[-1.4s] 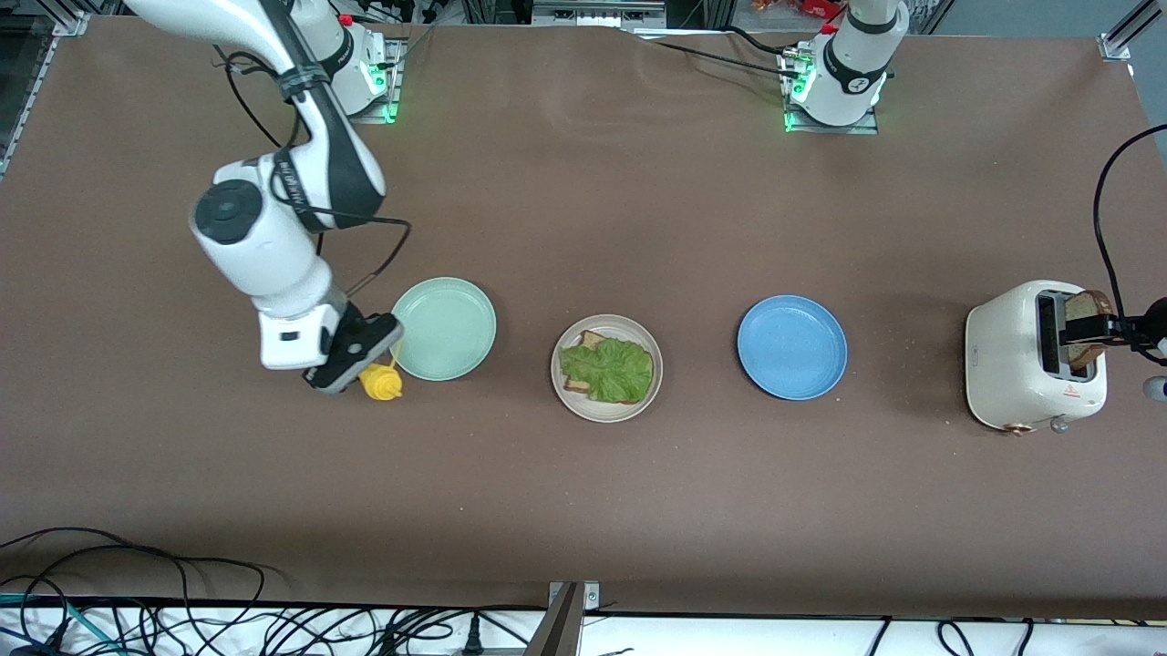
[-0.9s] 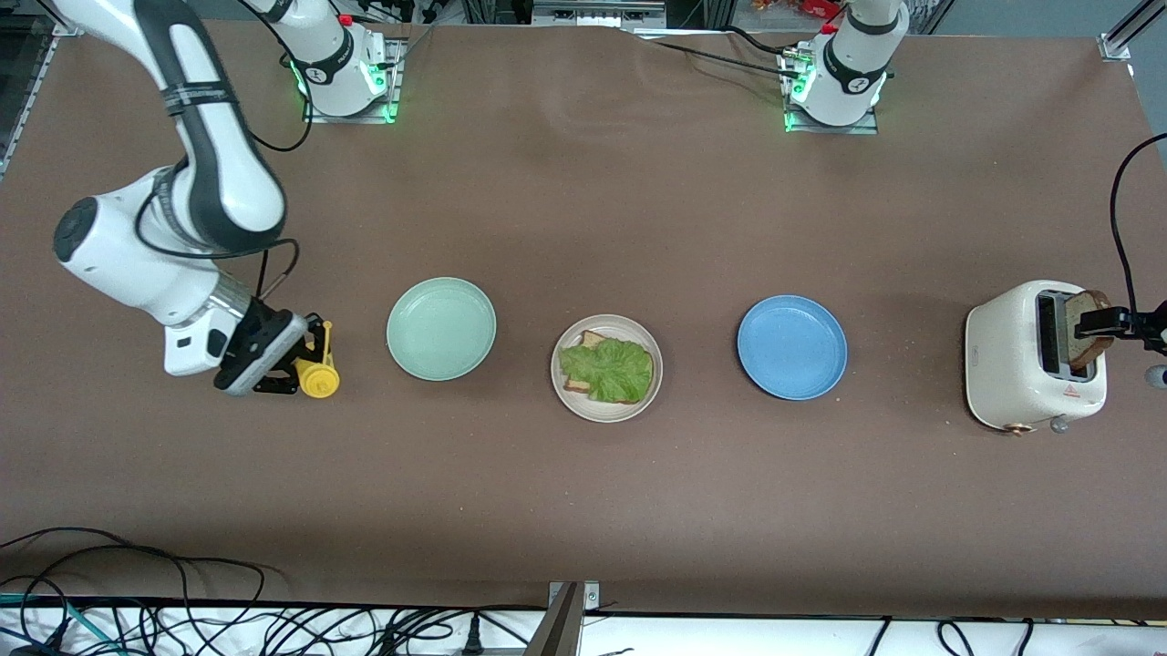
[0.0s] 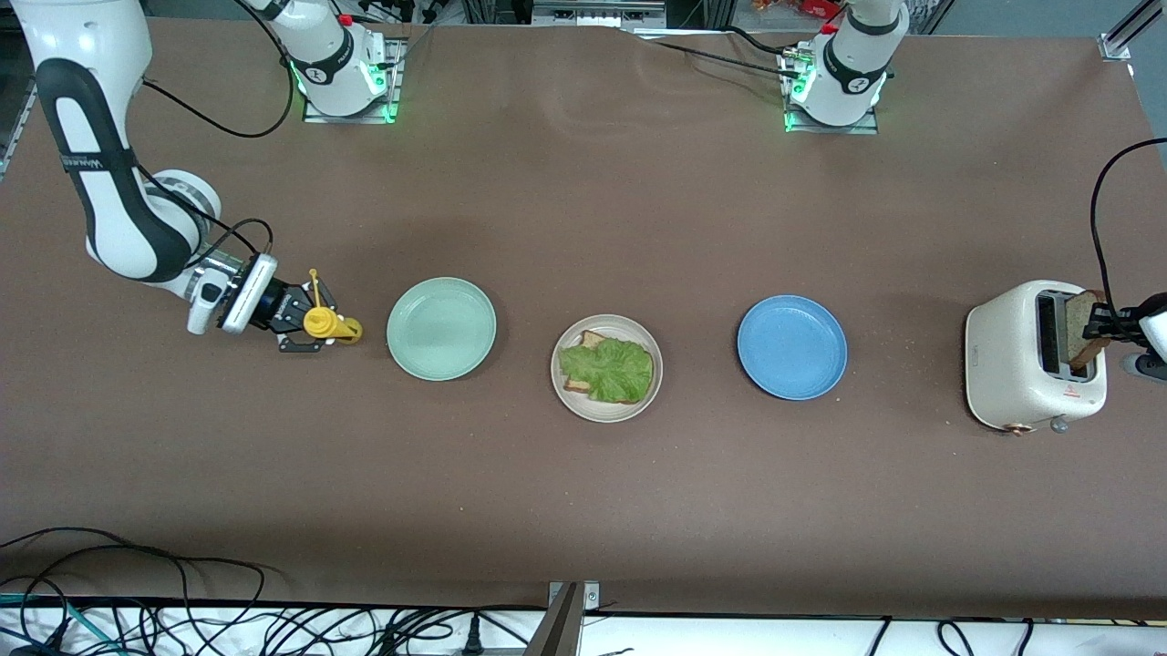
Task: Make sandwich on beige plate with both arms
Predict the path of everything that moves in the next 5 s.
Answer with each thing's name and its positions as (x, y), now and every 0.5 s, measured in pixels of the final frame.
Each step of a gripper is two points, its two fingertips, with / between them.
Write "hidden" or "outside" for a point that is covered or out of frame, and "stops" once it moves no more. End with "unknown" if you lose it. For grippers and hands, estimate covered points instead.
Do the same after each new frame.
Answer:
slice of bread: (1085, 330) (1096, 332) (1085, 322) (930, 315) (780, 303) (687, 303) (650, 318) (613, 334) (589, 344) stops
robot's left gripper: (1086, 332)/(1099, 336) (1113, 336)/(1123, 339) (1110, 319)/(1117, 322) (954, 318)/(959, 321) (795, 304)/(799, 304) (680, 314)/(684, 314) (624, 322)/(628, 322) (598, 341)/(601, 341) (605, 352)/(613, 352) (645, 389)/(676, 386) (718, 371)/(756, 376)
robot's right gripper: (352, 339)/(355, 333) (364, 327)/(366, 322) (345, 341)/(357, 311) (284, 333)/(300, 288) (233, 314)/(252, 265) (193, 285)/(230, 247) (176, 254)/(236, 242) (111, 247)/(181, 250) (93, 238)/(161, 244) stops

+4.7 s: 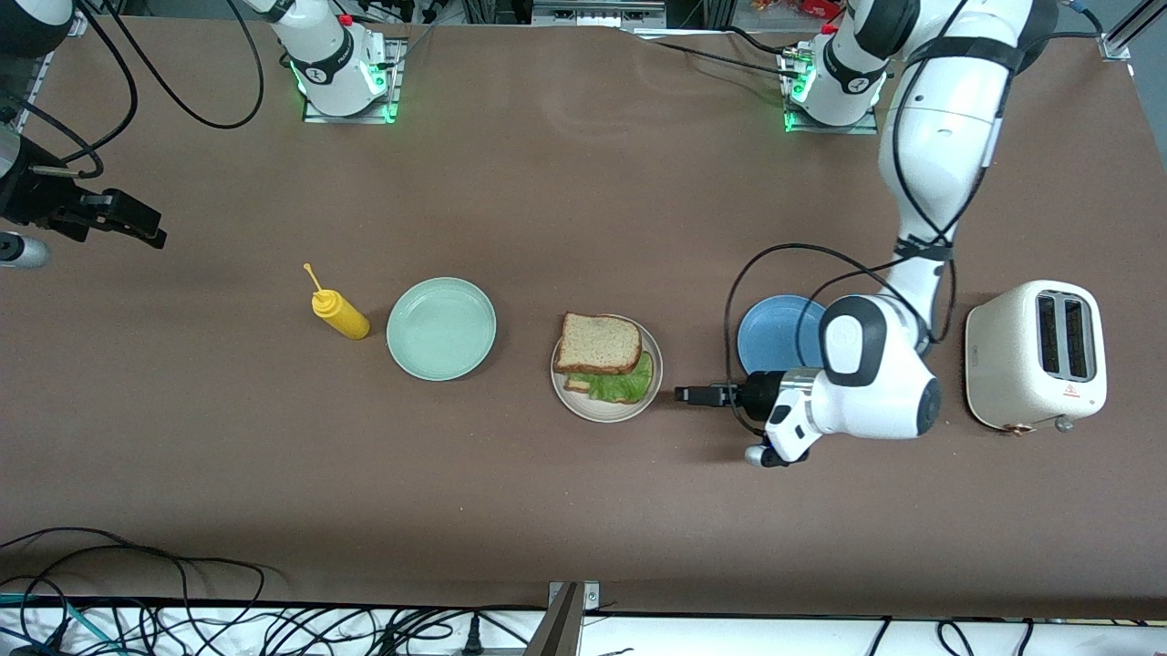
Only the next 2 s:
robot's left gripper: (675, 392)/(708, 392) (766, 350)/(811, 358) (830, 326)/(883, 332) (899, 305)/(960, 308) (953, 272)/(1021, 272)

